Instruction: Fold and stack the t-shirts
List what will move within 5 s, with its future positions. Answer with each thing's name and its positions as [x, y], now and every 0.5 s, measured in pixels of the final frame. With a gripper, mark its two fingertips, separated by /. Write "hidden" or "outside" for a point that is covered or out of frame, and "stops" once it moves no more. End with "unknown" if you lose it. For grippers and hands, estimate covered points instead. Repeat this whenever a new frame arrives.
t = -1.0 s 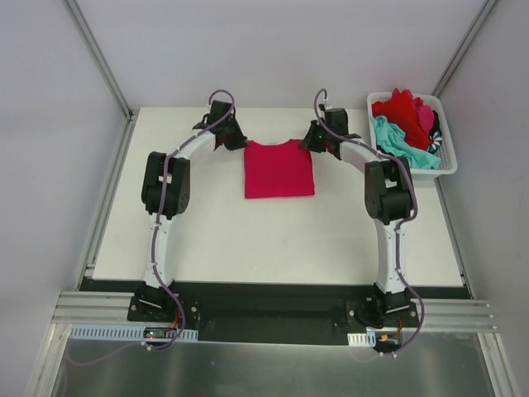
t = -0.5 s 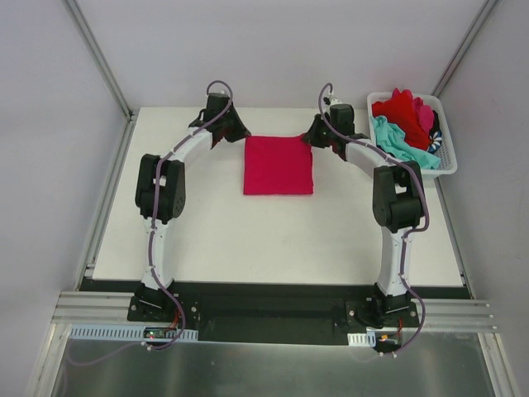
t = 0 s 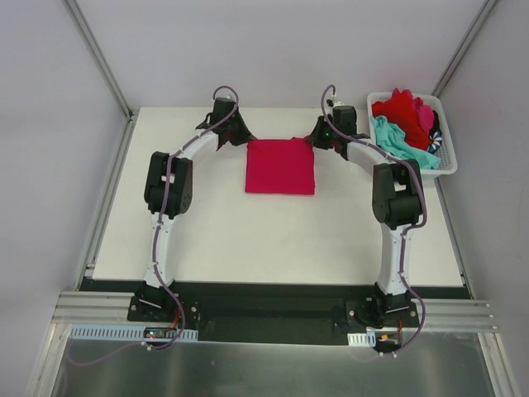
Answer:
folded magenta t-shirt: [280, 166] [280, 166] [280, 166] [280, 166] [280, 166] [280, 166] [280, 166] [280, 166] [280, 166] [280, 166] [249, 159]
robot's left gripper: [253, 137]/[253, 137] [235, 130]/[256, 119] [248, 109]/[266, 97] [255, 141]/[270, 127] [239, 121]/[258, 109] [222, 166]/[245, 159] [236, 167]/[257, 159] [242, 158]/[257, 153] [244, 158]/[253, 154] [248, 161]/[249, 161] [222, 152]/[223, 152]
robot's right gripper: [307, 141]/[308, 141] [309, 121]/[330, 125] [294, 123]/[309, 132] [303, 133]/[319, 141] [315, 120]/[335, 126] [335, 199]/[359, 203] [341, 197]/[366, 203] [345, 191]/[371, 200] stops

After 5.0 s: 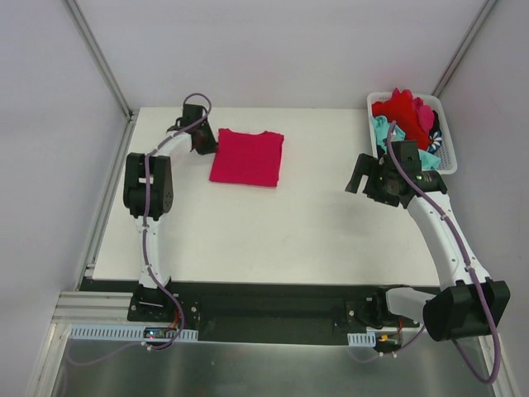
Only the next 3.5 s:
folded magenta t-shirt: [247, 158] [208, 145] [178, 140] [159, 138] stops
robot's left gripper: [218, 149]/[219, 149] [175, 134]/[176, 134] [147, 135]/[148, 135] [118, 135]/[139, 123] [130, 115]/[156, 103] [161, 147]/[188, 138] [161, 144]/[189, 136] [164, 143]/[191, 134]
robot's right gripper: [348, 189]/[375, 198] [351, 188]/[379, 197] [334, 180]/[361, 187] [324, 176]/[351, 182] [320, 156]/[346, 162] [333, 157]/[360, 163] [340, 158]/[368, 165] [344, 155]/[374, 160]

